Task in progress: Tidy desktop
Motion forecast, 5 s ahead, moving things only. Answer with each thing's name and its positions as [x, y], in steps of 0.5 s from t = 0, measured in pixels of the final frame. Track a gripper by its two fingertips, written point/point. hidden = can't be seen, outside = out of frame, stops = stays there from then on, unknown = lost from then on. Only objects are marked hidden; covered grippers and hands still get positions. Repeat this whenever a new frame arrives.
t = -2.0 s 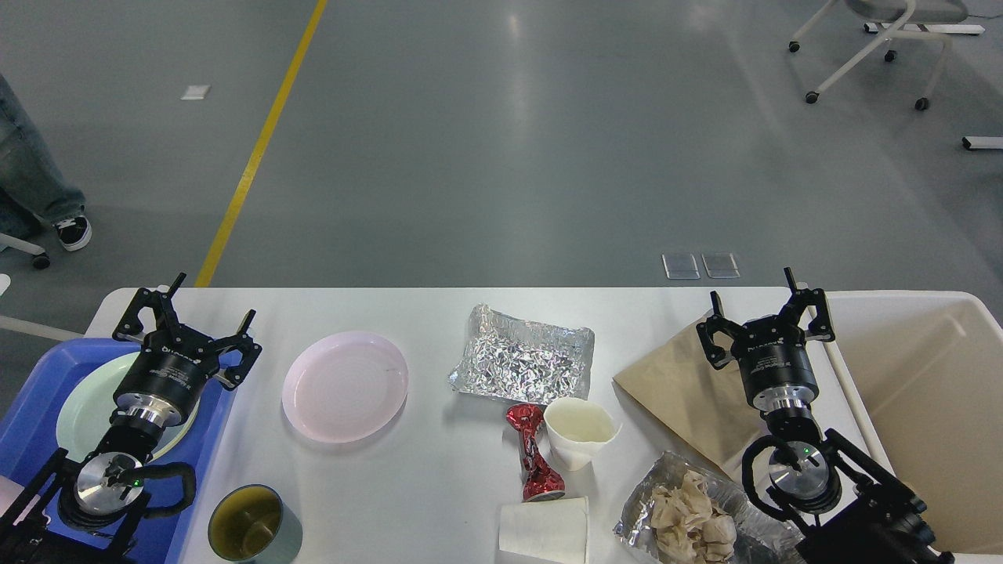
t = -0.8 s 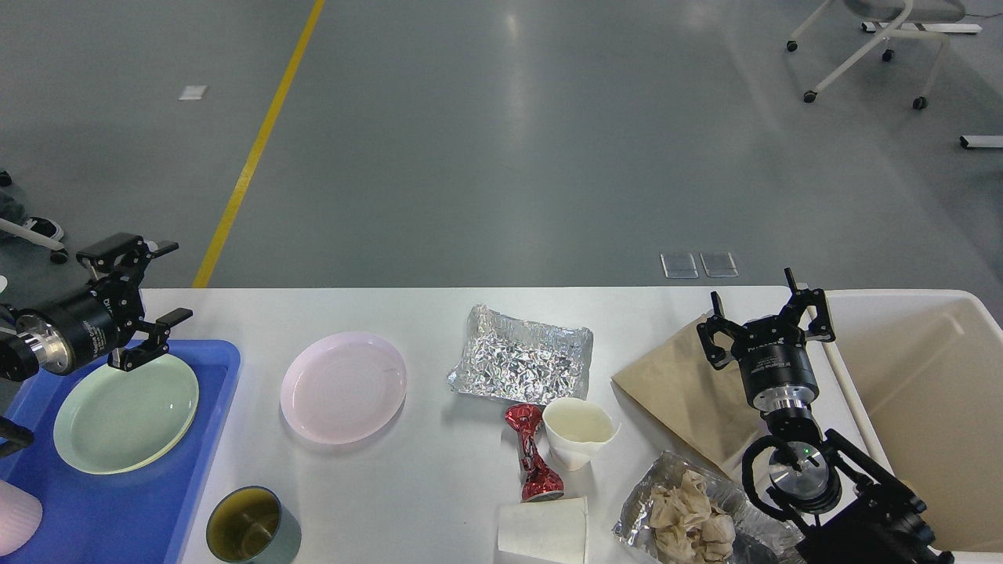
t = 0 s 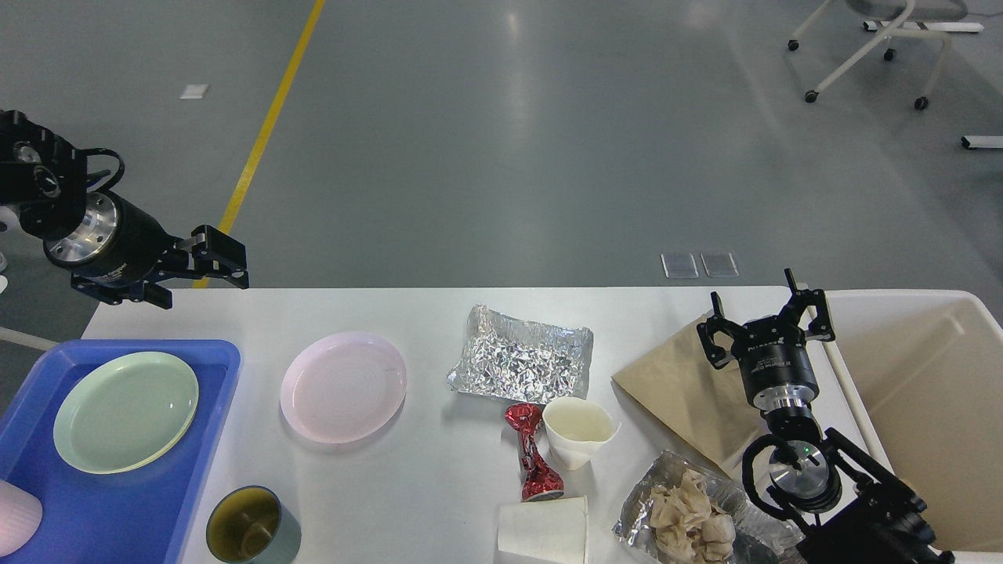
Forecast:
dark teal mug: [254, 526] [254, 526] [254, 526] [254, 526] [254, 526] [254, 526] [254, 526] [254, 526] [254, 524] [252, 462] [242, 374]
left gripper: [246, 285]/[168, 306] [302, 302]/[203, 302] [333, 305]/[221, 329] [322, 351]/[216, 361] [279, 437]/[195, 439] [245, 509]/[181, 505] [256, 519]/[202, 513] [253, 522]/[215, 515] [245, 515]/[216, 520] [234, 443]/[205, 454] [213, 351]/[181, 365]

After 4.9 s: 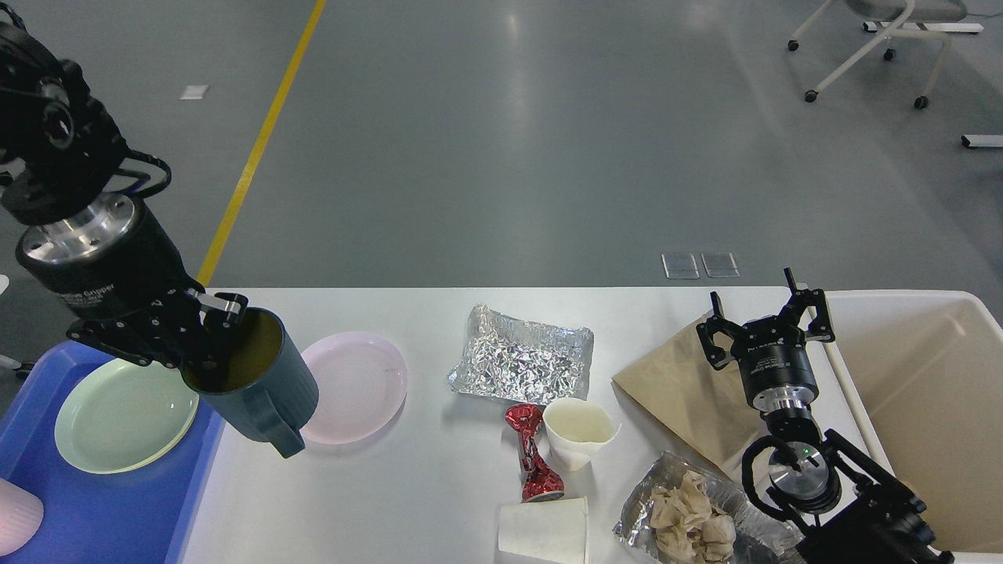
dark teal mug: [252, 378] [200, 361] [125, 415] [95, 471] [77, 511] [92, 524] [103, 526] stops
left gripper: [224, 354]/[191, 368] [167, 336]/[135, 353] [89, 395]/[59, 411] [61, 453]/[32, 470] [46, 495]/[17, 512] [68, 508]/[33, 523] [104, 502]/[37, 529] [116, 422]/[25, 444] [229, 295]/[124, 312] [289, 272]/[178, 296] [298, 273]/[189, 297]

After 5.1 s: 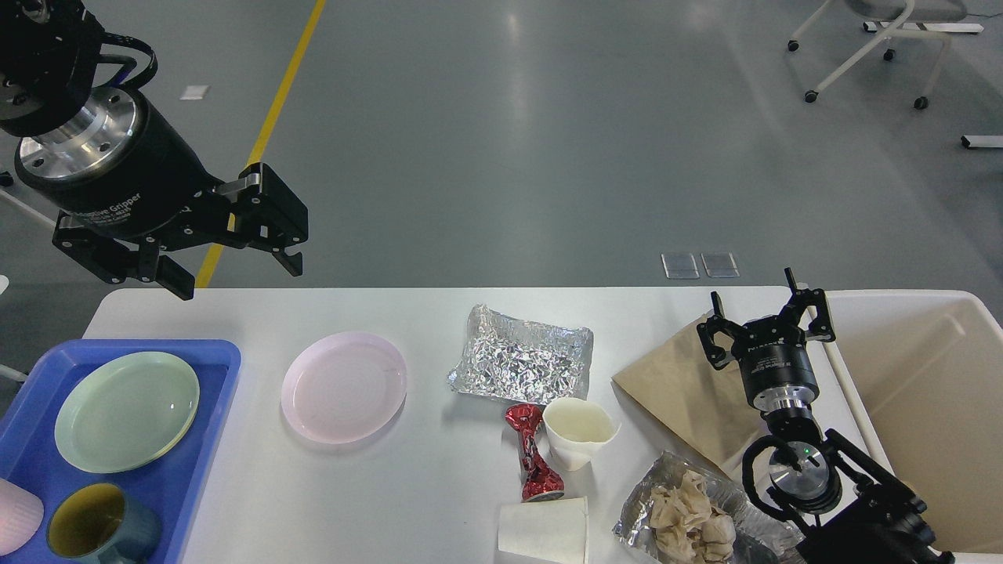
left gripper: [298, 273]/[190, 296] [298, 317]/[214, 350] [294, 360]/[228, 399] [302, 397]/[249, 447] [307, 400]/[264, 450] [306, 403]/[270, 444] [309, 408]/[279, 439] [314, 418]/[296, 438] [315, 423]/[310, 436] [321, 423]/[318, 434] [295, 411]/[294, 423]

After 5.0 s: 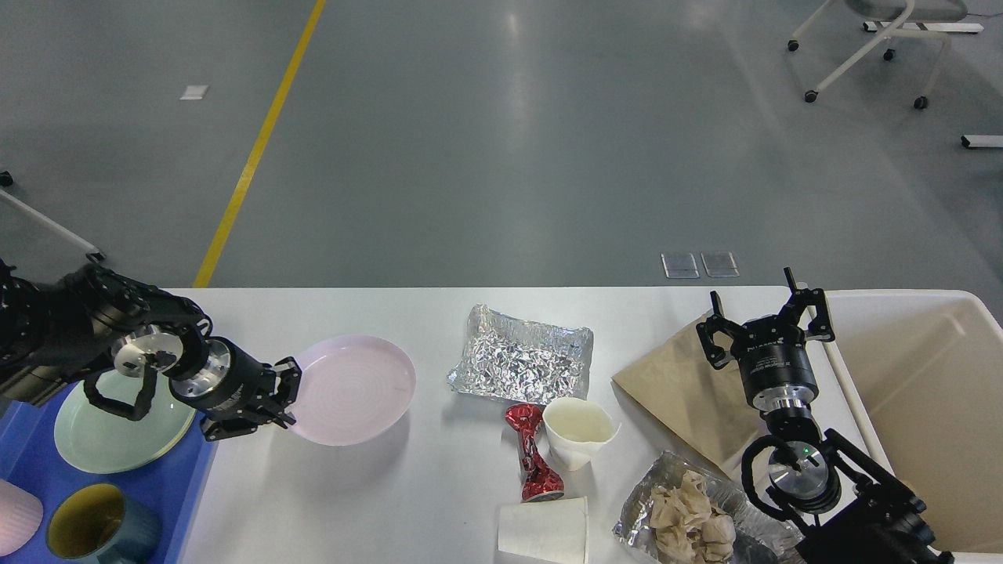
pink plate: [349, 390] [289, 295] [270, 269] [116, 299] [83, 337] [83, 373] [105, 387] [118, 400] [127, 408] stops
left gripper: [295, 410]/[293, 423] [214, 309]/[214, 325] [181, 288]/[184, 303] [31, 323]/[36, 337] outside [22, 417]/[22, 429] [50, 415]/[48, 428] [62, 426]/[59, 441] [73, 411]/[15, 458] [102, 331]/[81, 388] [133, 246]/[153, 312]

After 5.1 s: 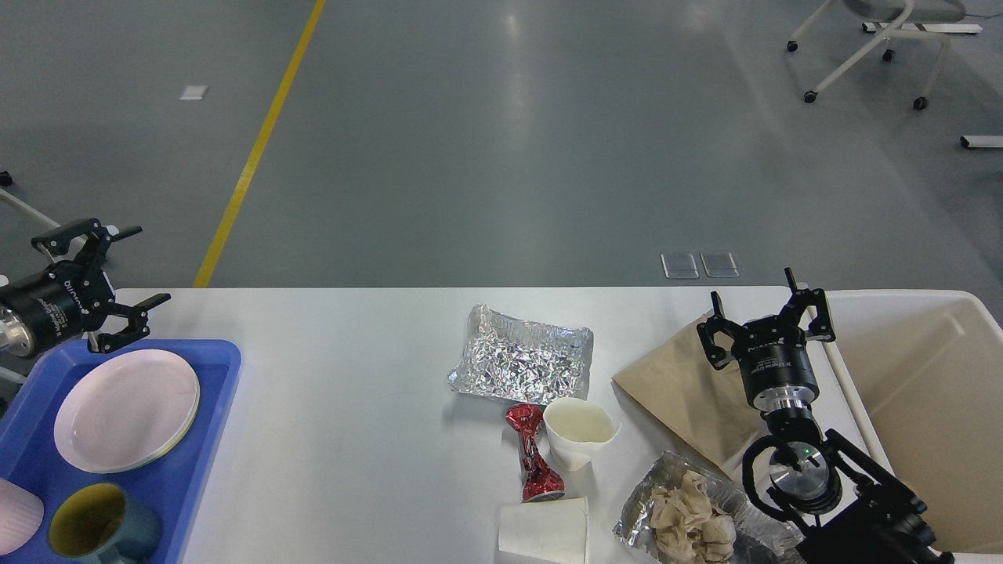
left gripper: [140, 229]/[168, 296] [132, 232]/[192, 283] [147, 277]/[220, 313] [158, 266]/[232, 303] [149, 246]/[228, 281] [168, 269]/[246, 297] [164, 273]/[245, 297] [160, 275]/[242, 298] stops
right gripper: [713, 293]/[788, 269] [713, 293]/[788, 269] [713, 293]/[788, 269] [713, 293]/[788, 269] [713, 293]/[788, 269] [713, 293]/[788, 269] [713, 293]/[788, 269] [713, 293]/[788, 269] [713, 293]/[788, 269] [723, 283]/[799, 261] [738, 272]/[817, 253]

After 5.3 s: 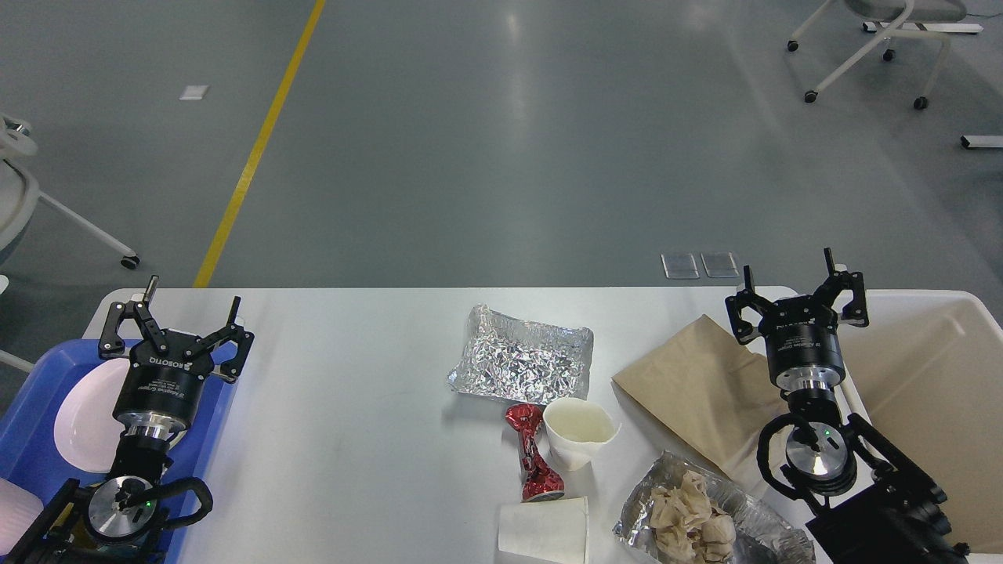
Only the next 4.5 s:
right gripper: [746, 266]/[827, 249] [736, 279]/[813, 260] [733, 284]/[812, 265] [732, 265]/[808, 239] [726, 228]/[773, 153] [723, 293]/[707, 231] [716, 317]/[750, 279] [710, 341]/[794, 328] [716, 347]/[820, 350] [744, 332]/[843, 347]

